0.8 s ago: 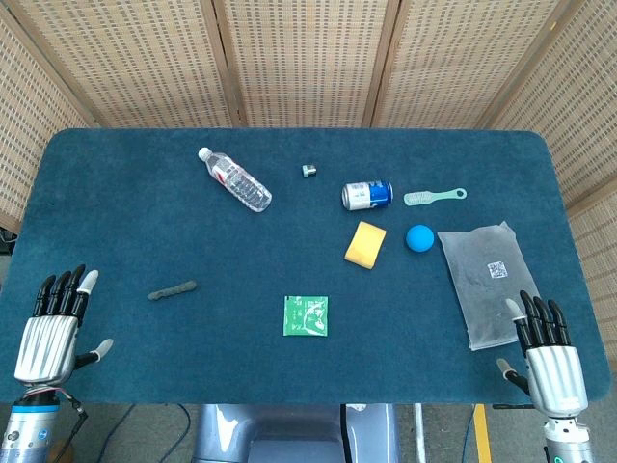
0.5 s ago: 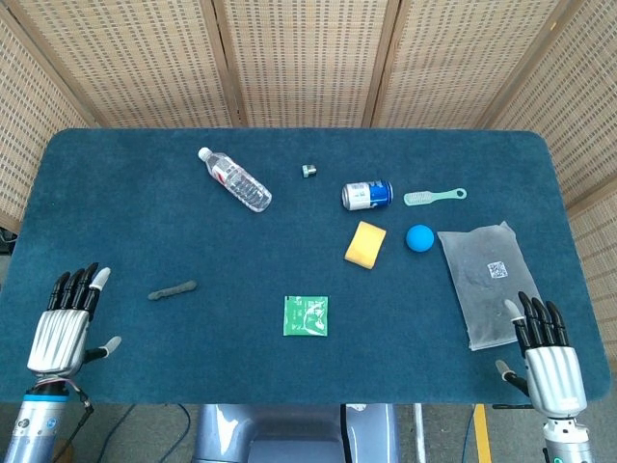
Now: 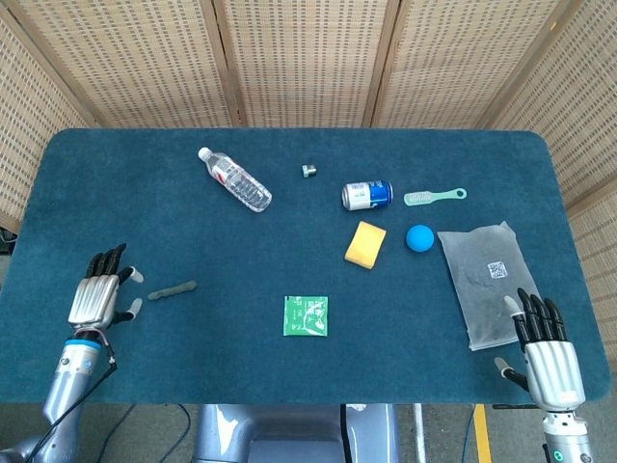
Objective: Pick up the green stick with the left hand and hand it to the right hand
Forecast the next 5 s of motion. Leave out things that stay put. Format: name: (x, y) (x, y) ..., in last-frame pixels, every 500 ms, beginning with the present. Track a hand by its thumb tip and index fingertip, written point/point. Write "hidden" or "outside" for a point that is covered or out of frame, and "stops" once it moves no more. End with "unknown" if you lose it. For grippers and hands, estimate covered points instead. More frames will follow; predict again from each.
gray-green clay stick: (173, 290) (173, 290) (173, 290) (174, 290) (174, 289) (179, 284) (210, 275) (268, 273) (316, 278) (345, 285) (351, 290)
left robot hand: (139, 301)/(142, 280) (149, 300)/(151, 285) (157, 300)/(159, 288) (160, 299)/(162, 288) (161, 297)/(163, 287) (163, 289)/(167, 281) (194, 277)/(199, 270) (254, 273)/(260, 266) (300, 277)/(308, 271) (328, 282)/(337, 276) (335, 286)/(343, 281)
right robot hand: (497, 360)/(507, 298) (497, 358)/(508, 296) (497, 357)/(508, 295) (497, 357)/(508, 295) (496, 357)/(507, 295) (495, 357)/(505, 295) (484, 353)/(492, 290) (450, 333)/(449, 275) (410, 314)/(400, 268) (377, 303)/(365, 271) (364, 299)/(357, 277)

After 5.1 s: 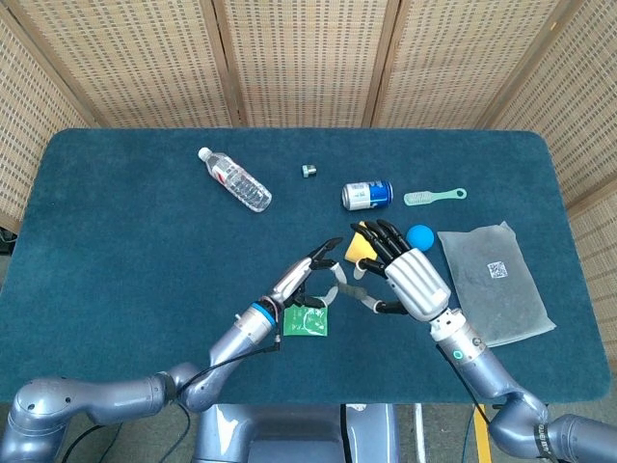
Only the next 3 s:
gray-green clay stick: (352, 290) (352, 290) (352, 289) (353, 290) (352, 291) (352, 290) (330, 276)
left robot hand: (336, 287)/(344, 282) (337, 286)/(345, 281) (338, 286)/(346, 281) (340, 286)/(347, 280) (340, 285)/(346, 278) (339, 281)/(345, 275) (311, 266)/(317, 262)
right robot hand: (362, 299)/(357, 278) (359, 300)/(352, 281) (359, 296)/(354, 284) (357, 298)/(353, 286) (355, 299)/(352, 290) (356, 299)/(353, 290) (368, 295)/(365, 285)

